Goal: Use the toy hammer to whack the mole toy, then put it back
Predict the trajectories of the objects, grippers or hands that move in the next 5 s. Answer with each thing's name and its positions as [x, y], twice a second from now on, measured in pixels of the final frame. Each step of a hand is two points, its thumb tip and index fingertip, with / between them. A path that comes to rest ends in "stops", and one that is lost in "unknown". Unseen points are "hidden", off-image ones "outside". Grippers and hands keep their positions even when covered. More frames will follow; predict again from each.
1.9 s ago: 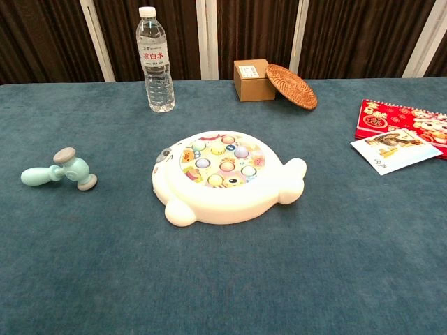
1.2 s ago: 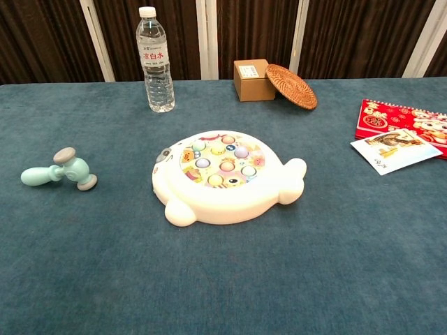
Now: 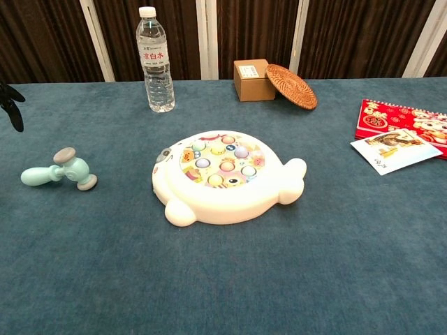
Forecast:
light blue toy hammer: [62, 171] [62, 171] [62, 171] [62, 171] [62, 171] [63, 170] [63, 169] [67, 152] [80, 131] [105, 105] [144, 102]
five-fingered robot hand: [0, 158]/[20, 131] [29, 165]/[42, 145] [46, 172]/[55, 150] [57, 177]/[64, 153] [60, 178]/[66, 156] [64, 177]/[68, 158] [66, 175]/[67, 160] [70, 159]/[68, 146] [83, 138]/[79, 126] [108, 112]/[103, 100] [149, 107]/[144, 96]

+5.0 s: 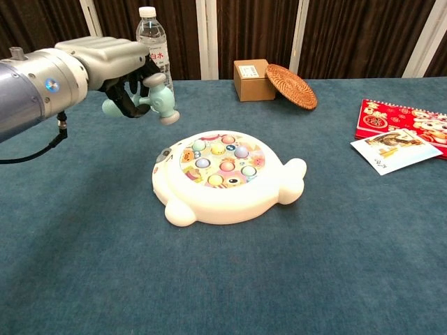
light blue toy hammer: [144, 102] [170, 107] [179, 114] [181, 122] [185, 116] [190, 112] [200, 123] [199, 126] [190, 113] [137, 105] [89, 139]
five-fingered robot hand: [149, 107]/[144, 96] [175, 114]/[170, 103] [185, 121]/[179, 109] [186, 128]/[181, 116] [191, 123]/[185, 111] [196, 119]/[190, 107] [207, 129]/[201, 118] [205, 133]/[199, 121] [197, 120]/[192, 108] [143, 111]/[138, 99] [95, 145]/[90, 134]

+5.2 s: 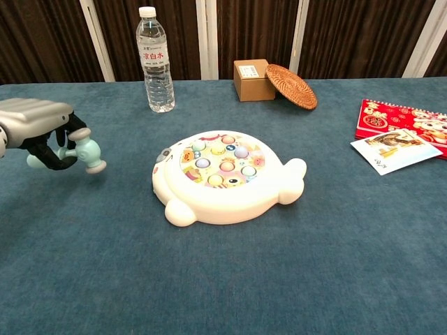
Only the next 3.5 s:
light blue toy hammer: [70, 153] [73, 167] [72, 171] [71, 175] [72, 172] stops
five-fingered robot hand: [76, 158]/[71, 148] [79, 174]/[74, 163] [77, 181]/[76, 165] [73, 187]/[78, 165] [75, 181]/[80, 160] [76, 177]/[81, 155] [59, 175]/[74, 133] outside

